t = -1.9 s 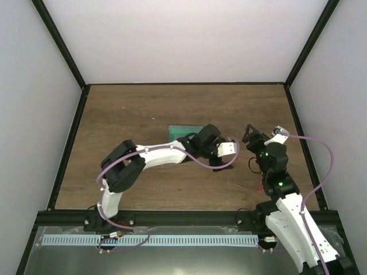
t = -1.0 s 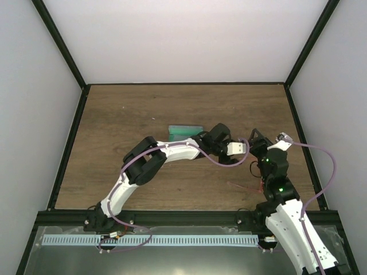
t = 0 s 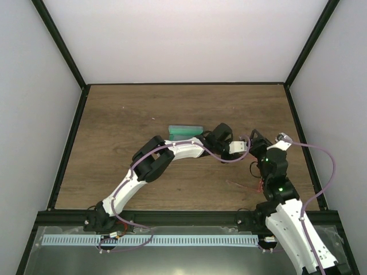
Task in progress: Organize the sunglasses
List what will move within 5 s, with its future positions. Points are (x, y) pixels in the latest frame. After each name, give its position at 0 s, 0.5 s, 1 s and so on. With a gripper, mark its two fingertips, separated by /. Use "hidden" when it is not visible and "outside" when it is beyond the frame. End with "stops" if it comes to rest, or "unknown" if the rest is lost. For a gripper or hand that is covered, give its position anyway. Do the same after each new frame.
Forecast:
red sunglasses: (251, 174) (245, 173) (233, 169) (229, 164) (229, 164) (229, 164) (229, 164) (229, 164) (228, 164) (227, 163) (225, 162)
robot's left gripper: (241, 154)/(241, 157) (233, 155)/(233, 155) (218, 152)/(218, 152) (216, 144)/(218, 150) (216, 138)/(222, 149) (208, 165)/(219, 172) (199, 172)/(210, 176) (204, 176)/(215, 180) (205, 177)/(216, 181) (205, 177)/(216, 182) (209, 181)/(219, 186)
robot's right gripper: (255, 130)/(265, 139) (258, 130)/(268, 138) (256, 129)/(267, 139) (237, 132)/(250, 139) (240, 134)/(246, 137) (234, 131)/(247, 136) (228, 144)/(240, 146) (232, 151)/(242, 152) (231, 156)/(241, 157) (231, 159)/(237, 160) (233, 159)/(236, 159)

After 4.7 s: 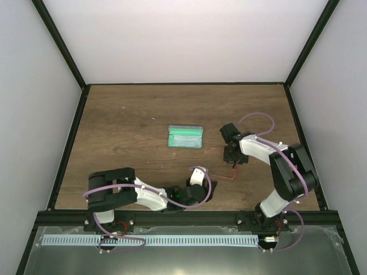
red sunglasses: (226, 163) (224, 162) (222, 160) (221, 159) (222, 160) (219, 161) (213, 163) (210, 165) (210, 166) (212, 166) (211, 169)
robot's left gripper: (206, 178)/(216, 182) (213, 179)/(224, 184) (209, 168)/(218, 171) (213, 162)/(222, 166) (203, 165)/(214, 170) (185, 151)/(200, 156) (173, 144)/(189, 148) (173, 151)/(187, 156) (184, 157)/(198, 162) (194, 156)/(208, 160) (191, 157)/(204, 161)
robot's right gripper: (233, 159)/(236, 159) (232, 158)/(235, 158) (228, 157)/(230, 157) (225, 157)/(227, 157) (225, 156)/(227, 156) (222, 157)/(223, 157) (212, 160)/(212, 160) (209, 161)/(210, 161) (208, 160)/(208, 160) (210, 159)/(212, 158) (207, 161)/(215, 159)

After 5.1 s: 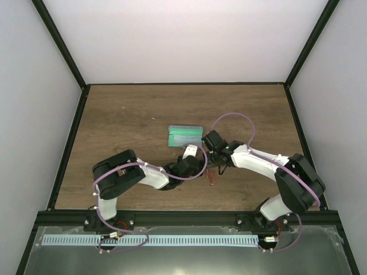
red sunglasses: (210, 170) (216, 171) (216, 172) (215, 171) (215, 171) (214, 172) (213, 172) (213, 173) (213, 172) (213, 171) (209, 162)
robot's left gripper: (191, 157)/(204, 161) (190, 157)/(204, 161) (179, 154)/(193, 158) (163, 158)/(177, 161) (162, 158)/(176, 161) (161, 158)/(175, 160) (161, 159)/(175, 162) (162, 159)/(176, 162) (162, 159)/(176, 162) (158, 156)/(175, 159) (142, 144)/(160, 144)
robot's right gripper: (206, 160)/(216, 158) (209, 157)/(217, 155) (215, 163)/(220, 162) (214, 165)/(217, 165) (209, 166)/(221, 164) (208, 169)/(218, 168) (207, 173)/(216, 171) (209, 175)/(217, 174) (213, 176)/(217, 175) (214, 173)/(217, 172) (207, 164)/(211, 163)

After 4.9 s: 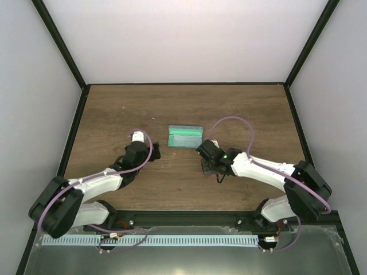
red sunglasses: (209, 162) (210, 161) (210, 160) (210, 160) (209, 157) (208, 151) (207, 144) (206, 144) (204, 143) stops
teal glasses case: (186, 137) (186, 137) (186, 137) (187, 138) (191, 141) (196, 142) (200, 143) stops
robot's left gripper: (139, 144)/(159, 143) (153, 141)/(158, 141) (162, 124)/(164, 124) (168, 127)/(171, 128) (174, 139)/(176, 141) (189, 148)/(191, 151) (182, 153)/(186, 156) (179, 149)/(184, 154) (179, 152)/(184, 156) stops
robot's right gripper: (208, 165)/(211, 164) (208, 160)/(212, 159) (207, 162)/(211, 161) (206, 162)/(210, 161) (207, 161)/(210, 160) (213, 157)/(217, 156) (206, 146)/(209, 146) (207, 146)/(211, 146) (204, 145)/(207, 145) (203, 146)/(206, 147) (202, 148)/(206, 149)

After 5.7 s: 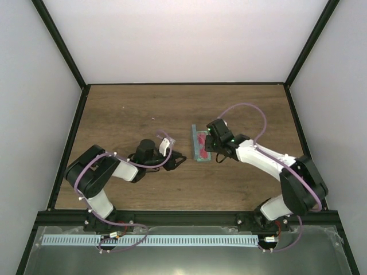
teal glasses case: (201, 144) (201, 144) (201, 142) (201, 140) (202, 140) (202, 140) (202, 140) (202, 140) (202, 140) (206, 148) (207, 152)
robot's left gripper: (182, 153)/(186, 157) (187, 142)/(194, 145) (191, 138)/(197, 140) (196, 133)/(202, 136) (196, 136)/(203, 138) (158, 141)/(175, 145) (129, 144)/(148, 142) stops
robot's right gripper: (210, 142)/(211, 142) (221, 134)/(221, 134) (213, 143)/(213, 143) (210, 144)/(210, 144) (213, 143)/(213, 143) (207, 136)/(223, 140) (198, 130)/(215, 133) (196, 133)/(212, 134) (195, 136)/(209, 137) (199, 148)/(215, 147) (202, 143)/(221, 142)

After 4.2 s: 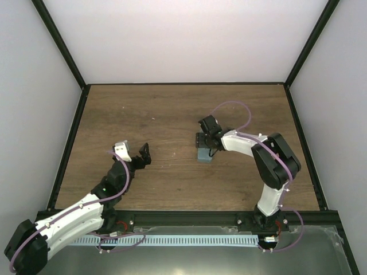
robot's left gripper: (128, 146)/(148, 144) (128, 146)/(148, 144) (129, 147)/(149, 145) (127, 147)/(146, 145) (128, 148)/(147, 146) (132, 137)/(154, 138) (135, 132)/(156, 137) (117, 119)/(138, 122) (108, 127)/(129, 128) (102, 127)/(123, 126) (103, 126)/(123, 126)
robot's right gripper: (198, 141)/(212, 141) (198, 148)/(216, 146) (207, 138)/(227, 139) (214, 135)/(233, 137) (222, 133)/(242, 136) (252, 130)/(273, 138) (251, 128)/(272, 133) (247, 124)/(268, 128) (242, 128)/(264, 129) (241, 128)/(263, 128) (240, 126)/(262, 126)

